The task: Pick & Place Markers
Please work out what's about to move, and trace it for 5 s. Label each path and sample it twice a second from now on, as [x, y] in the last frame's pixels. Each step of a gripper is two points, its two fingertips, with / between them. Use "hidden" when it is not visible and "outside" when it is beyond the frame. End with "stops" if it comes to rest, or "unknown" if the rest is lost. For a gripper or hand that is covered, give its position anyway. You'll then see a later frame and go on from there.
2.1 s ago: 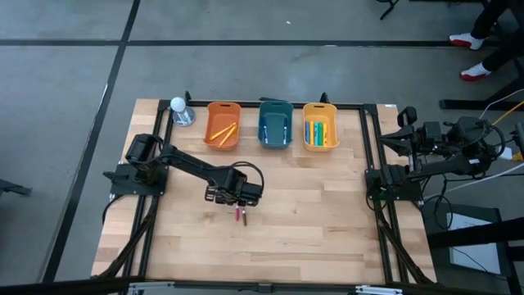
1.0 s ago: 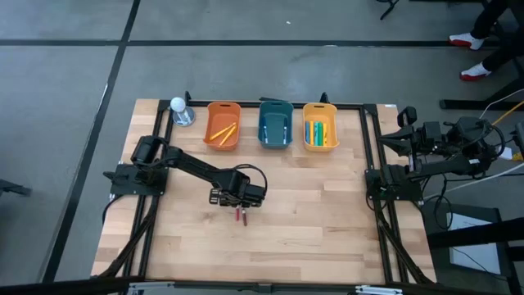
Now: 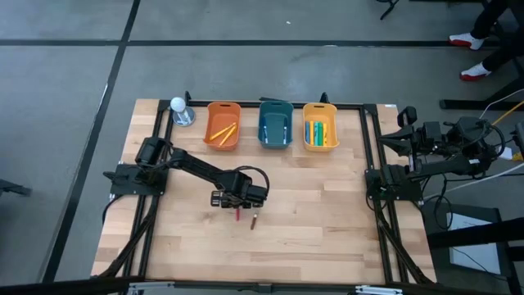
pink-capped marker: [237, 204] [238, 204] [238, 204] [237, 204] [240, 201] [246, 195] [246, 188] [247, 164] hidden hidden hidden
brown-capped marker: [256, 213] [259, 214] [261, 215] [255, 212] [248, 210] [242, 206] [242, 206] [246, 208] [249, 209] stops
robot's left gripper: [233, 207]/[242, 207] [234, 207]/[242, 208] [237, 208]/[238, 208] [237, 207]/[238, 207] [238, 205]/[239, 205] [247, 197]/[248, 197] [247, 189]/[248, 189] [248, 167]/[249, 167] [244, 145]/[246, 145] [240, 132]/[241, 133] [252, 124]/[253, 124]

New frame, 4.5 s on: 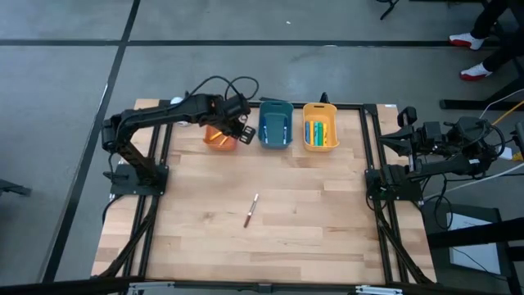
pink-capped marker: hidden hidden [264, 108] [270, 109] [274, 116] [274, 119] [273, 120] [272, 122] [273, 125] stops
robot's left gripper: [240, 132]/[241, 133] [252, 124]/[253, 124] [262, 112]/[263, 113] [269, 113]/[270, 113] [275, 119]/[276, 119] [273, 123]/[274, 123] [271, 124]/[272, 124] [271, 125]/[272, 125] [270, 125]/[274, 124] [271, 125]/[275, 124] [275, 122]/[277, 122]

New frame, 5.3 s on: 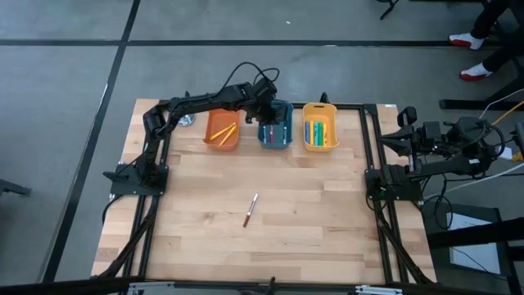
robot's left gripper: [279, 124]/[279, 124] [284, 128]/[284, 128] [288, 142]/[288, 142] [289, 173]/[289, 173] [277, 196]/[277, 196] [260, 205]/[260, 205] [255, 208]/[256, 208] [255, 211]/[255, 211] [252, 211]/[252, 211] [251, 211]/[251, 211] [248, 208]/[252, 211]

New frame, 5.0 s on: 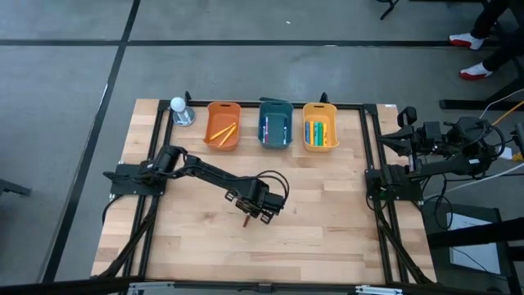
brown-capped marker: [251, 210] [251, 210] [252, 211] [253, 212] [253, 212] [254, 211] [260, 202] [263, 183] [266, 164] [269, 145] [268, 122]
robot's left gripper: [248, 208]/[252, 211] [250, 207]/[258, 212] [251, 207]/[259, 212] [252, 208]/[257, 211] [255, 210]/[255, 211] [256, 209]/[257, 210] [261, 198]/[262, 198] [267, 176]/[267, 176] [267, 164]/[267, 165] [271, 144]/[271, 144] [271, 120]/[272, 121]

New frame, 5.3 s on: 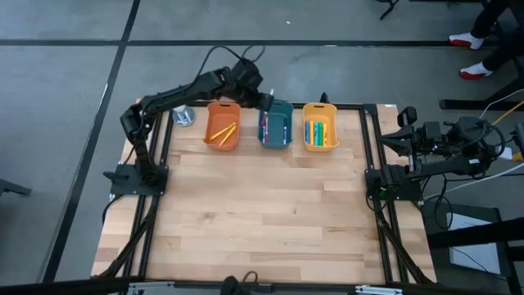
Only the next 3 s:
brown-capped marker: [267, 108] [268, 108] [271, 114] [272, 122] [273, 125] [278, 126] [282, 127]
robot's left gripper: [269, 106]/[270, 106] [270, 105]/[270, 106] [274, 111]/[274, 111] [275, 120]/[275, 120] [275, 125]/[276, 125] stops

